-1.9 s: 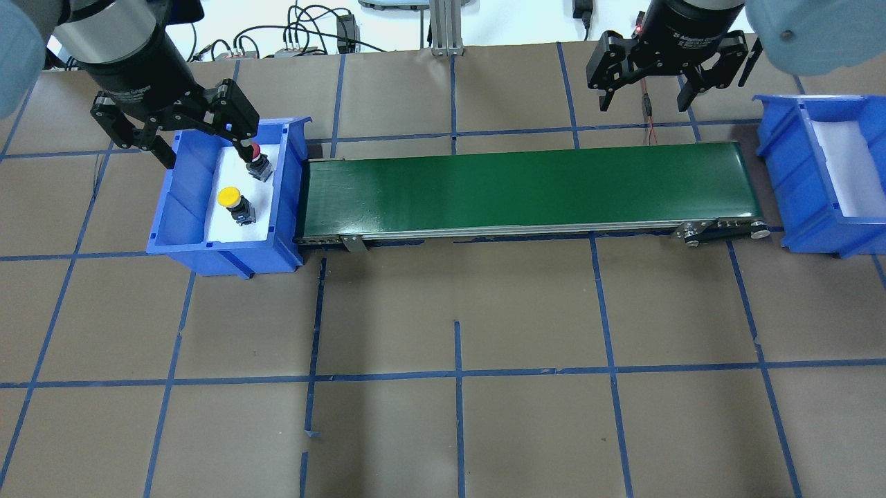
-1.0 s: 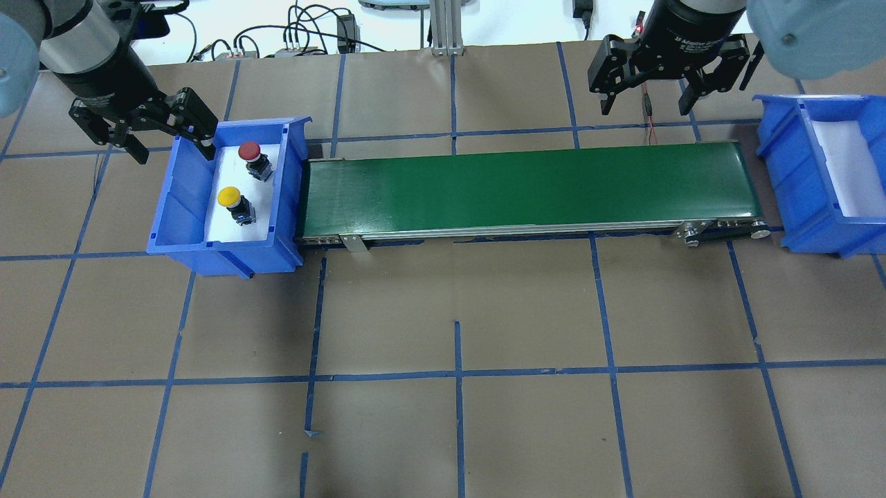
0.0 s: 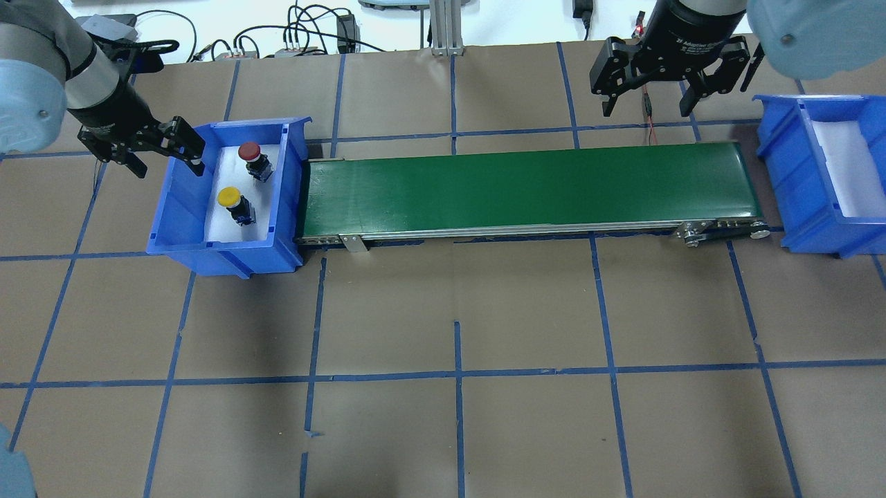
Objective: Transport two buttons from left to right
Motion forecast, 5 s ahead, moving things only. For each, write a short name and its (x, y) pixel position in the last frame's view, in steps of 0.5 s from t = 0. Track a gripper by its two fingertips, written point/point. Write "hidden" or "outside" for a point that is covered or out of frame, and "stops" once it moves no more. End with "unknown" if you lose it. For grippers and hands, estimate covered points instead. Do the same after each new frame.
yellow-capped push button: (237, 205) (237, 205) (237, 205) (237, 205) (236, 205) (223, 179) (228, 148) (299, 150) (336, 166) (359, 175) (369, 176)
robot's left gripper: (148, 173)/(201, 171) (175, 179)/(224, 180) (190, 186)/(238, 186) (202, 194)/(247, 193) (222, 201)/(251, 200) (214, 177)/(235, 176) (215, 138)/(238, 138) (302, 145)/(324, 146) (340, 163)/(361, 164) (343, 167)/(367, 167) (309, 138)/(359, 137)
robot's right gripper: (608, 111)/(679, 112) (611, 107)/(682, 108) (613, 107)/(684, 107) (616, 105)/(688, 106) (623, 109)/(696, 109) (620, 107)/(695, 106) (621, 121)/(697, 120) stops

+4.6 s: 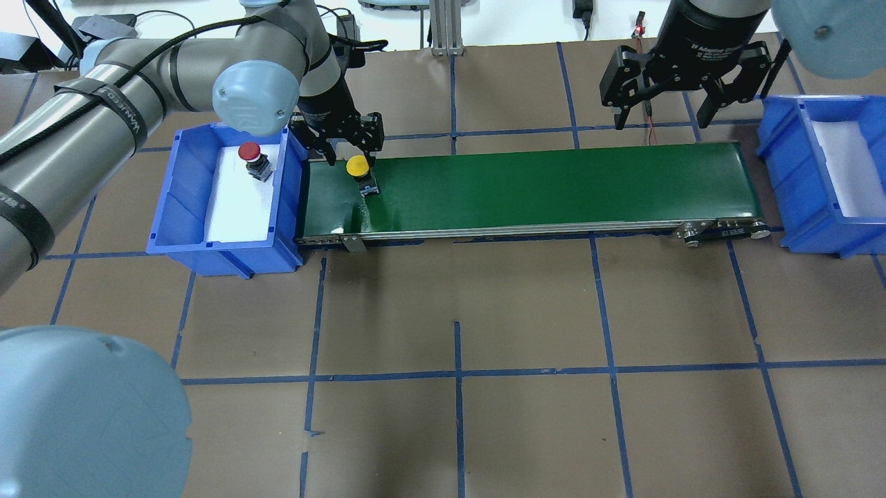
yellow-capped push button: (363, 176) (372, 176) (380, 176) (388, 176) (394, 175) (401, 174) (410, 174) (416, 174) (423, 174) (431, 173) (437, 173)
red-capped push button: (255, 160) (255, 160) (255, 160) (255, 160) (255, 160) (254, 160) (246, 158) (221, 142) (240, 141) (287, 153) (327, 163)
robot's left gripper: (337, 161)/(370, 162) (286, 126)/(337, 123) (205, 125)/(255, 117) (213, 144)/(257, 148) (218, 148)/(260, 156) (227, 151)/(266, 159) (240, 157)/(258, 160) (223, 142)/(240, 144) (211, 139)/(232, 138) (284, 156)/(305, 152) (322, 167)/(342, 163)
robot's right gripper: (620, 124)/(696, 123) (620, 124)/(696, 123) (623, 125)/(698, 124) (621, 138)/(686, 116) (617, 153)/(664, 117) (638, 163)/(655, 116) (687, 162)/(687, 116) (690, 154)/(678, 108) (687, 157)/(671, 112) stops

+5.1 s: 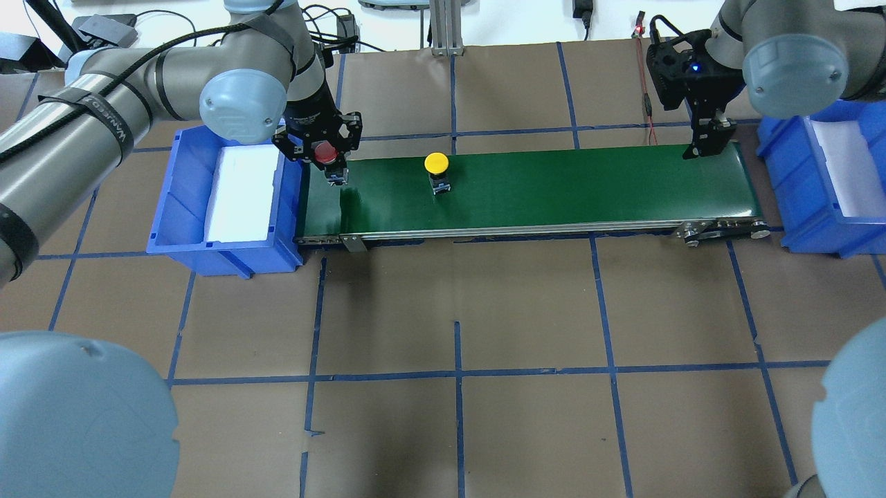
yellow-capped push button: (438, 173) (446, 173) (455, 173) (462, 173) (469, 172) (477, 172) (484, 172) (492, 171) (501, 170) (508, 170) (516, 170)
red-capped push button: (331, 163) (344, 173) (352, 176) (359, 175) (368, 174) (376, 174) (383, 174) (390, 174) (398, 173) (406, 173) (413, 173)
robot's left gripper: (323, 167)/(344, 163) (325, 176)/(353, 171) (315, 157)/(363, 149) (260, 136)/(320, 127) (167, 146)/(236, 138) (157, 148)/(228, 141) (152, 148)/(223, 141) (152, 146)/(223, 139) (159, 151)/(229, 141) stops
robot's right gripper: (687, 156)/(671, 111) (688, 156)/(671, 111) (688, 155)/(671, 110) (684, 155)/(668, 112) (680, 166)/(667, 122) (677, 169)/(667, 125) stops

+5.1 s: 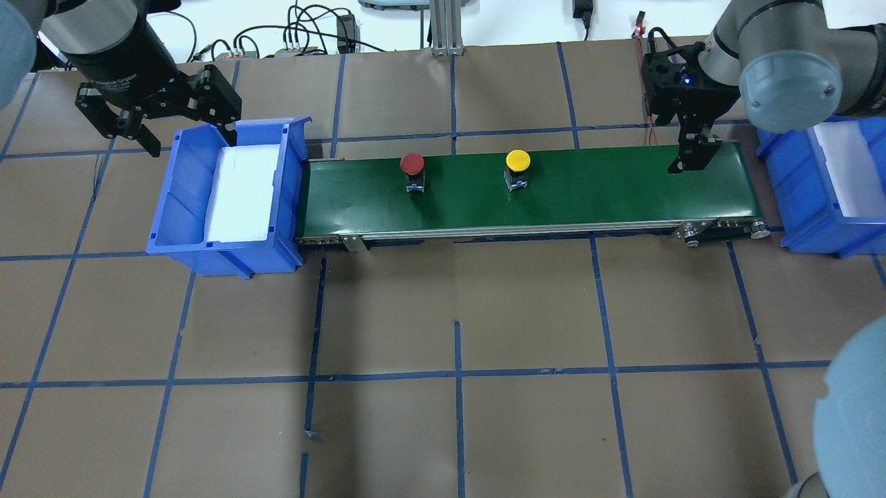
yellow-capped push button: (516, 170) (524, 169) (532, 169) (540, 169) (549, 169) (556, 168) (564, 167) (572, 167) (579, 167) (588, 167) (596, 166)
red-capped push button: (414, 173) (422, 173) (429, 172) (436, 172) (445, 172) (451, 172) (460, 171) (468, 170) (475, 170) (484, 170) (492, 169)

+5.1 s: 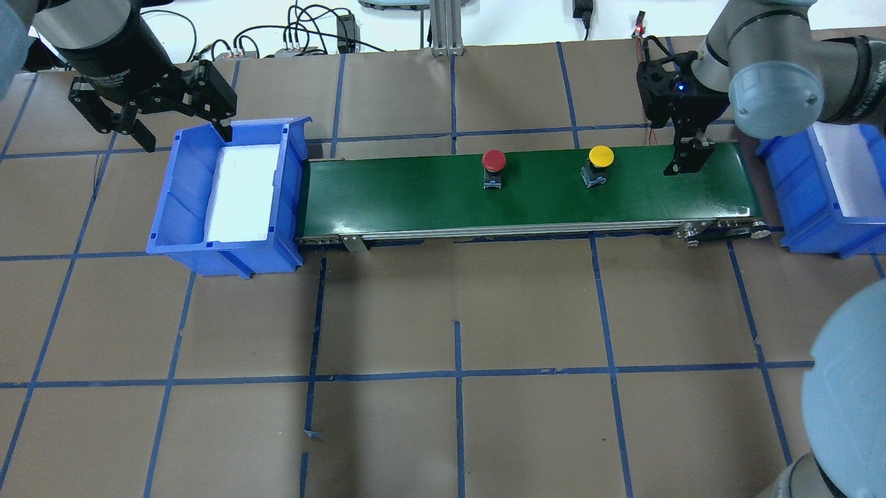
yellow-capped push button: (597, 166) (605, 166) (614, 165) (622, 165) (630, 165) (637, 164) (642, 158) (679, 152) (759, 148) (838, 145) (859, 150)
red-capped push button: (493, 169) (501, 169) (510, 169) (517, 169) (525, 168) (533, 167) (541, 167) (549, 167) (557, 167) (565, 166) (574, 166)
robot's right gripper: (668, 173)/(657, 129) (662, 180)/(651, 138) (662, 180)/(651, 138) (656, 180)/(645, 139) (649, 181)/(637, 139) (646, 181)/(636, 144) (642, 170)/(638, 155) (663, 143)/(659, 127) (796, 106)/(795, 88) (867, 139)/(865, 122) (858, 168)/(855, 153)

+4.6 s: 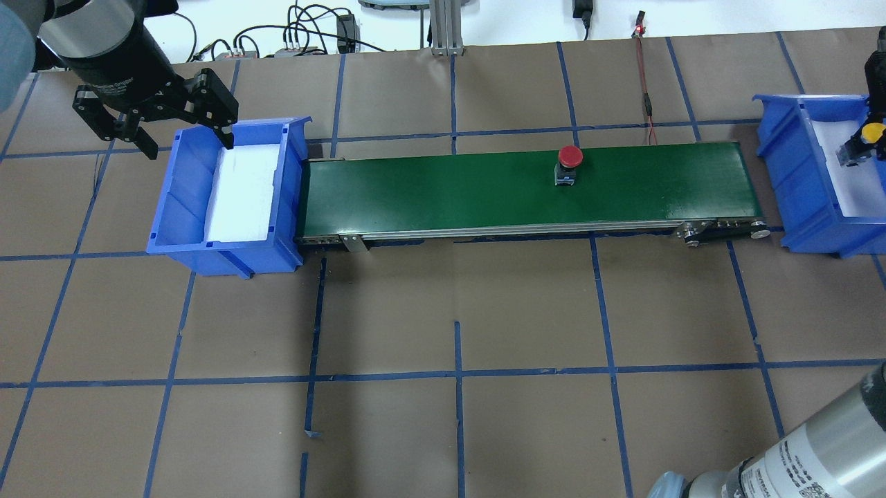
yellow-capped push button: (861, 144) (859, 152) (857, 161) stops
red-capped push button: (568, 166) (576, 165) (585, 165) (592, 165) (600, 164) (608, 163) (616, 163) (624, 163) (632, 162) (639, 161) (648, 152)
robot's right gripper: (864, 151)/(861, 135) (858, 170)/(855, 153) (872, 159)/(863, 114) (794, 119)/(781, 73) (694, 152)/(682, 112) (666, 168)/(660, 129) (656, 176)/(650, 135) (650, 179)/(642, 138) (646, 181)/(638, 140) (645, 181)/(636, 144) (644, 166)/(640, 149)

